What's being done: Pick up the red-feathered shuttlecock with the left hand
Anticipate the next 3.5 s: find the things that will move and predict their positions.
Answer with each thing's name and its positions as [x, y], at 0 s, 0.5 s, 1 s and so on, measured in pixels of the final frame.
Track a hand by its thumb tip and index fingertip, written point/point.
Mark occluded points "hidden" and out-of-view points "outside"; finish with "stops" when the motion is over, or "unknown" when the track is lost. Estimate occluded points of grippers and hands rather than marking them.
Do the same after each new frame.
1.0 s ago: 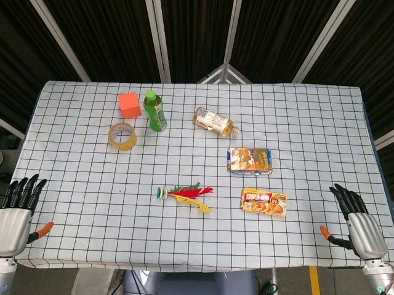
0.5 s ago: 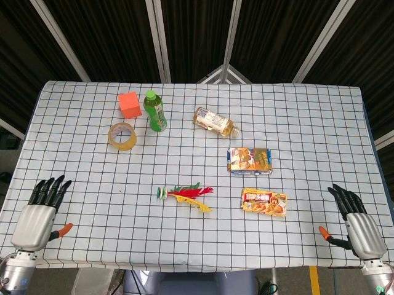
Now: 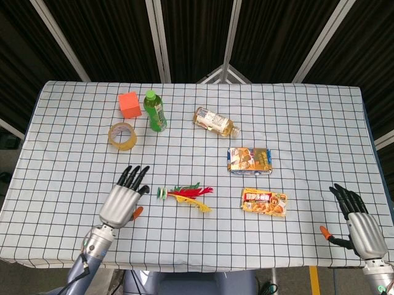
red-feathered shuttlecock: [185, 195] [185, 195] [185, 195] [185, 195] [182, 191] [163, 181] [145, 181] [143, 184]
left robot hand: [142, 208]/[147, 192] [178, 206]/[184, 196] [183, 203]/[190, 195] [182, 200]/[188, 194] [181, 197]/[186, 190] [163, 187]/[165, 178] [141, 187]/[142, 176] [145, 197]/[147, 154]
right robot hand: [321, 226]/[330, 187] [324, 226]/[334, 187] [326, 227]/[337, 187] stops

